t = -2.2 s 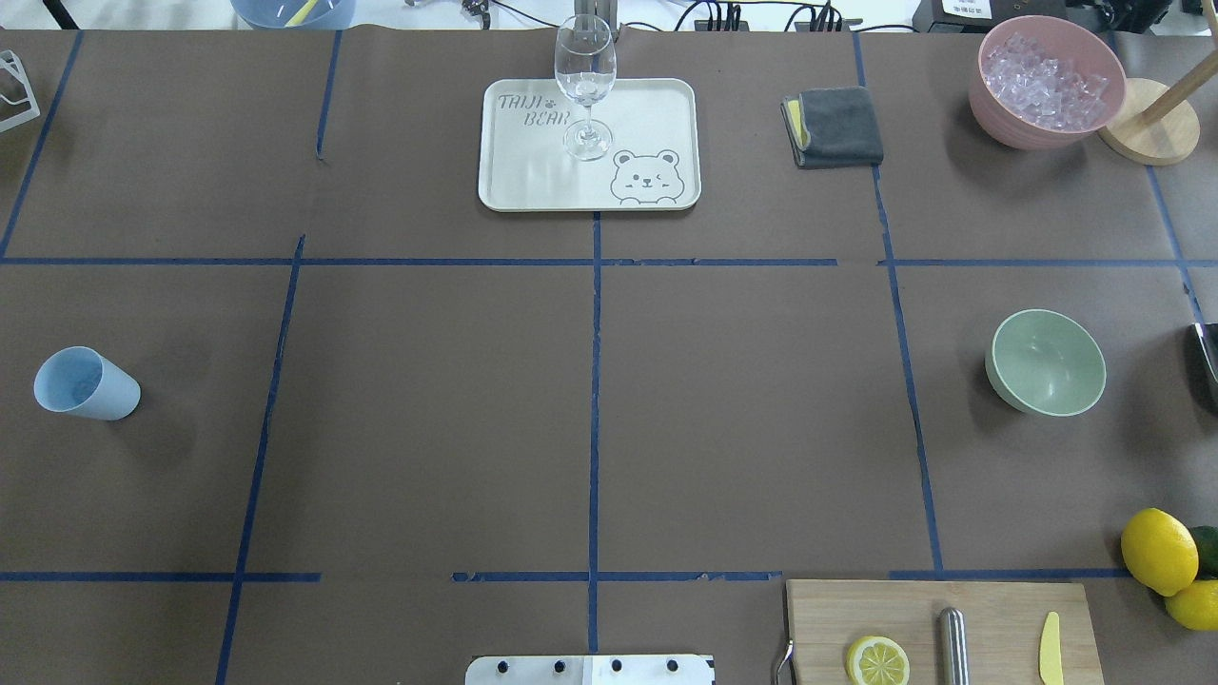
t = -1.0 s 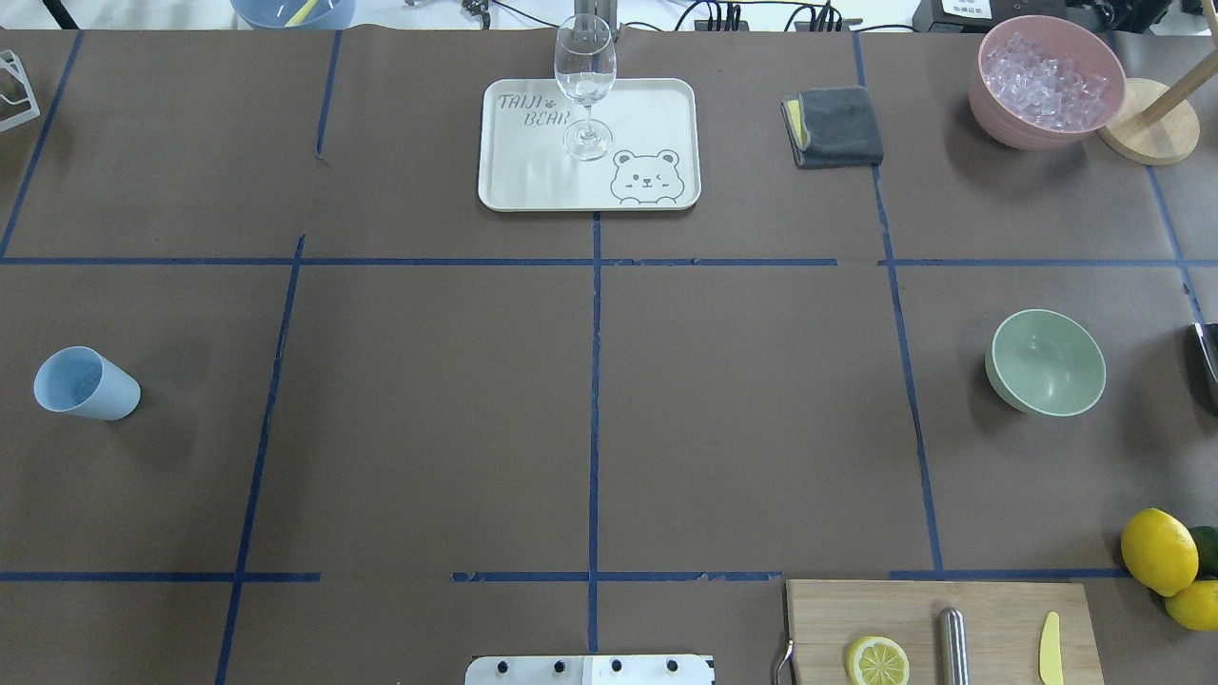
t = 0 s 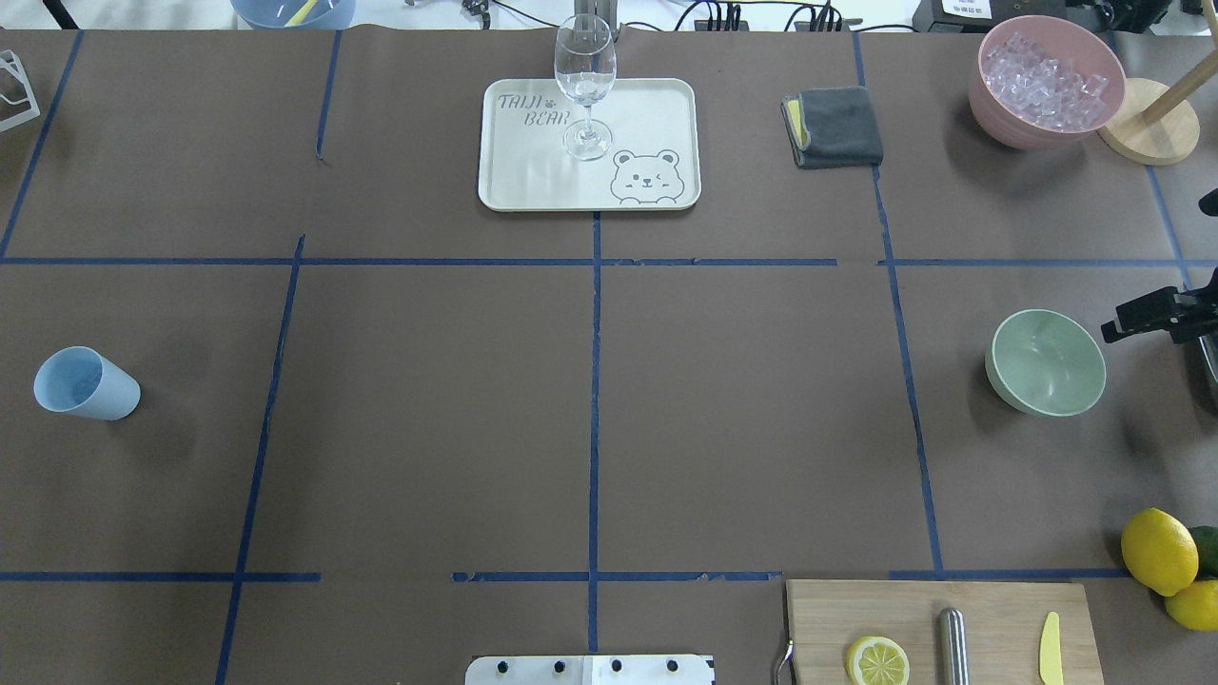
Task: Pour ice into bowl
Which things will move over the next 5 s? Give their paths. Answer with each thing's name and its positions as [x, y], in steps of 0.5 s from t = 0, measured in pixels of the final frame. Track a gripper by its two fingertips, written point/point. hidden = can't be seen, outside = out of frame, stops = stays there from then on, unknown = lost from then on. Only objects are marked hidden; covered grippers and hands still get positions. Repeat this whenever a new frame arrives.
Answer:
green bowl: [1045, 363] [1045, 363] [1045, 363] [1042, 363] [1004, 348] [828, 322] [623, 355] [544, 373] [528, 381] [512, 389] [507, 392]
robot's right gripper: [1110, 335]/[1174, 335] [1067, 357]/[1130, 357] [1057, 368]/[1112, 365] [1079, 372]/[1088, 372] [1037, 340]/[1040, 341] [846, 341]/[849, 342] [658, 382]/[662, 384] [579, 399]/[583, 400] [560, 409]/[563, 411] [556, 411]/[559, 413] [541, 402]/[574, 417]

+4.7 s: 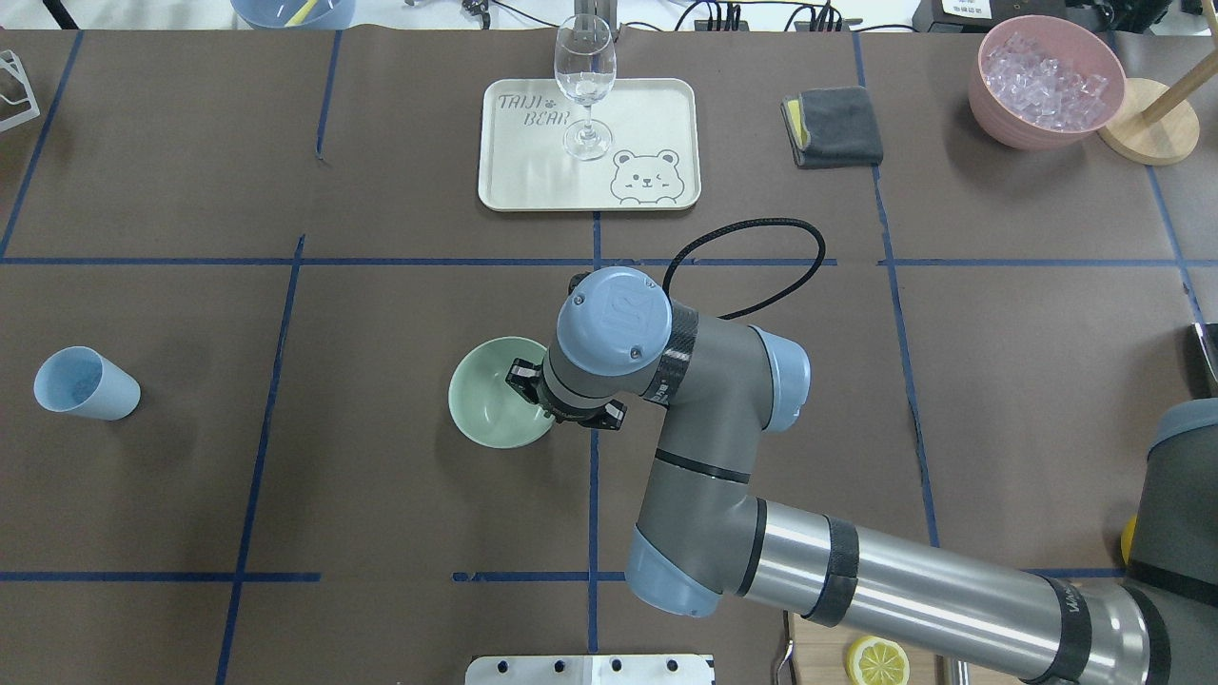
robot's left gripper: outside outside outside outside outside outside outside/[23, 383] outside/[71, 414] [25, 418]/[105, 419] [35, 418]/[112, 418] [46, 417]/[122, 417]
robot's right gripper: [552, 410]/[562, 414] [534, 386]/[586, 410] [610, 321]/[680, 358] [687, 281]/[758, 317] [694, 279]/[765, 313] [693, 282]/[764, 315] [693, 281]/[764, 314] [715, 258]/[788, 290] stops

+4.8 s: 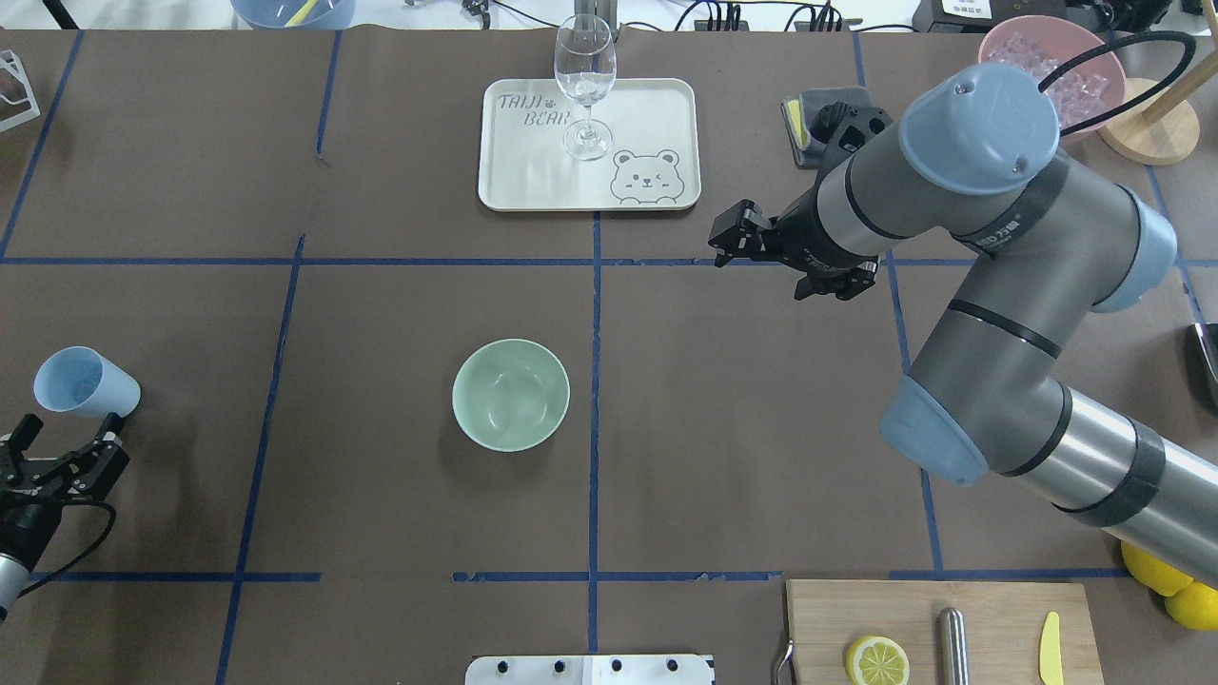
light blue cup: [86, 384] [86, 384] [85, 384] [82, 382] [78, 379] [77, 379] [76, 375] [89, 352] [177, 307] [264, 291] [338, 302]
small batch of ice cubes: hidden hidden hidden hidden hidden hidden hidden hidden hidden [287, 297] [335, 309]
robot's left gripper: [41, 416]/[117, 416] [47, 415]/[123, 414] [45, 409]/[121, 406] [44, 403]/[120, 399] [51, 389]/[127, 384] [55, 378]/[130, 372] [63, 371]/[131, 364] [77, 351]/[132, 345] [184, 293]/[239, 295] [265, 271]/[321, 284] [328, 295]/[379, 319]
robot's right gripper: [722, 261]/[795, 290] [722, 261]/[795, 290] [723, 262]/[795, 291] [722, 262]/[795, 291] [722, 262]/[795, 291] [721, 261]/[794, 290] [722, 263]/[794, 292] [717, 270]/[790, 297] [716, 272]/[788, 298] [734, 261]/[806, 289] [806, 246]/[879, 278]

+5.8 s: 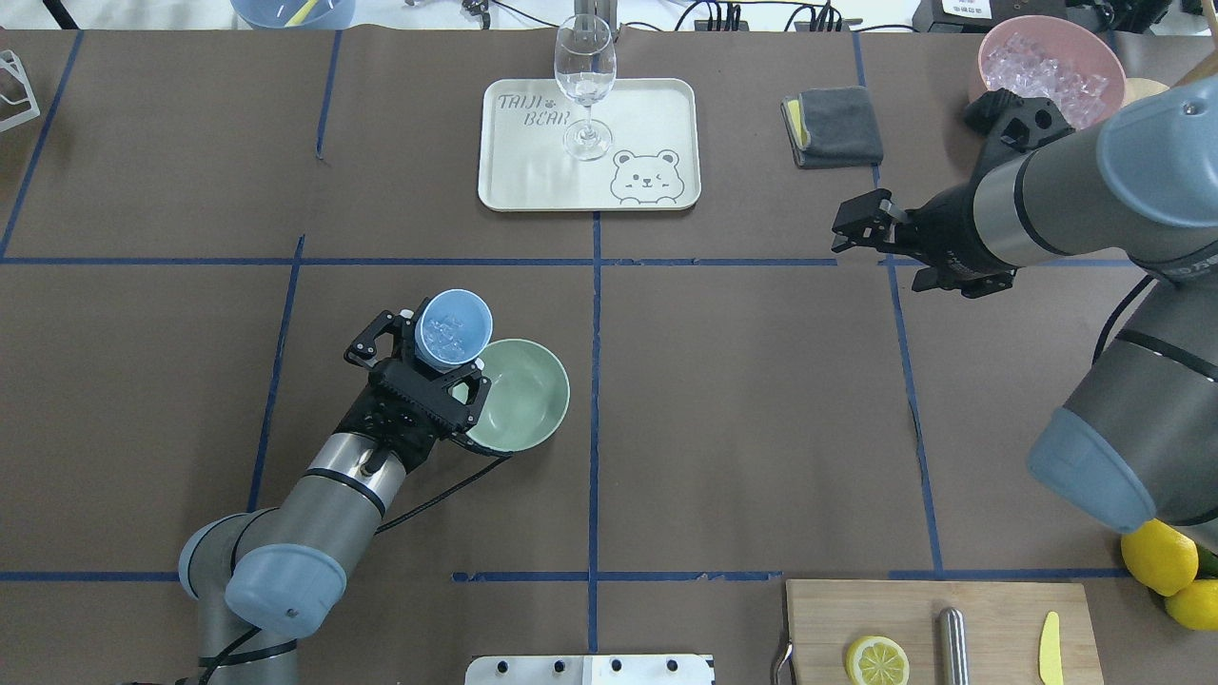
light blue cup: [453, 331] [452, 342] [451, 354] [452, 350] [453, 343] [449, 334] [402, 316] [293, 313] [153, 343] [66, 365] [53, 374]
small batch of ice cubes: [445, 337] hidden hidden hidden [516, 405] stops
robot's left gripper: [433, 301]/[480, 337] [440, 302]/[463, 345] [461, 312]/[454, 351] [472, 309]/[448, 342] [471, 305]/[447, 338] [444, 282]/[455, 327] [375, 279]/[434, 305] [290, 291]/[350, 300] [121, 328]/[178, 335] [71, 355]/[124, 358] [58, 365]/[109, 366]

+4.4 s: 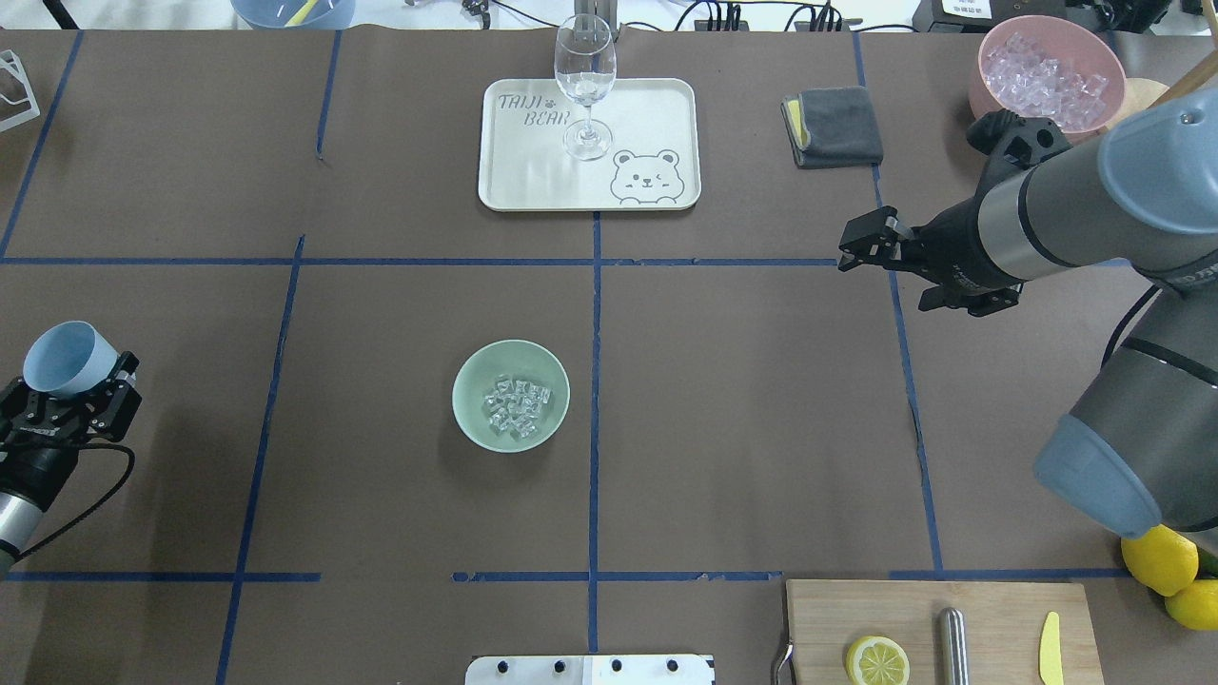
light blue cup: [72, 362] [51, 373] [59, 375] [64, 377] [68, 380] [70, 386] stops
robot's left gripper: [78, 351]/[132, 355] [56, 365]/[108, 366] [67, 366]/[118, 367] [69, 368]/[121, 370] [73, 370]/[124, 371] [63, 377]/[133, 381] [47, 396]/[116, 405] [42, 432]/[107, 445] [4, 467]/[68, 489] outside outside
robot's right gripper: [845, 264]/[918, 299] [845, 263]/[919, 301] [844, 263]/[917, 301] [843, 264]/[916, 302] [841, 263]/[914, 301] [839, 262]/[912, 300] [836, 262]/[909, 301] [831, 260]/[904, 299] [829, 259]/[903, 299] [793, 277]/[867, 319] [707, 358]/[784, 391]

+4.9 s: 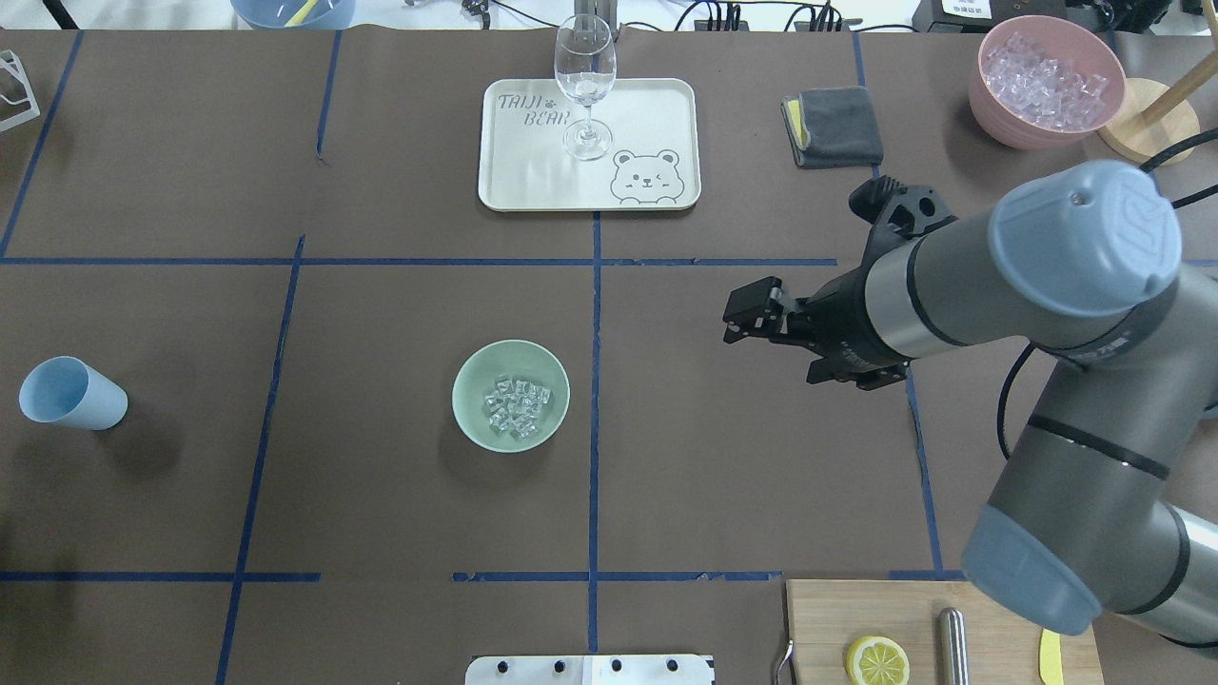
green bowl: [510, 394] [510, 394] [510, 394] [510, 394] [510, 394] [510, 394] [510, 396] [518, 400] [591, 374] [752, 344] [901, 326]
small batch of ice cubes: [516, 405] [516, 405] [516, 405] [516, 405] [516, 405] [516, 405] [515, 407] [521, 411] [588, 385] [742, 360] [884, 345]
robot's right gripper: [720, 346]/[796, 380] [625, 402]/[702, 427] [552, 401]/[625, 422] [527, 402]/[599, 421] [531, 403]/[603, 420] [529, 403]/[596, 417] [558, 414]/[574, 417] [565, 413]/[569, 413] [644, 390]/[648, 391] [802, 357]/[806, 357] [956, 332]/[960, 332]

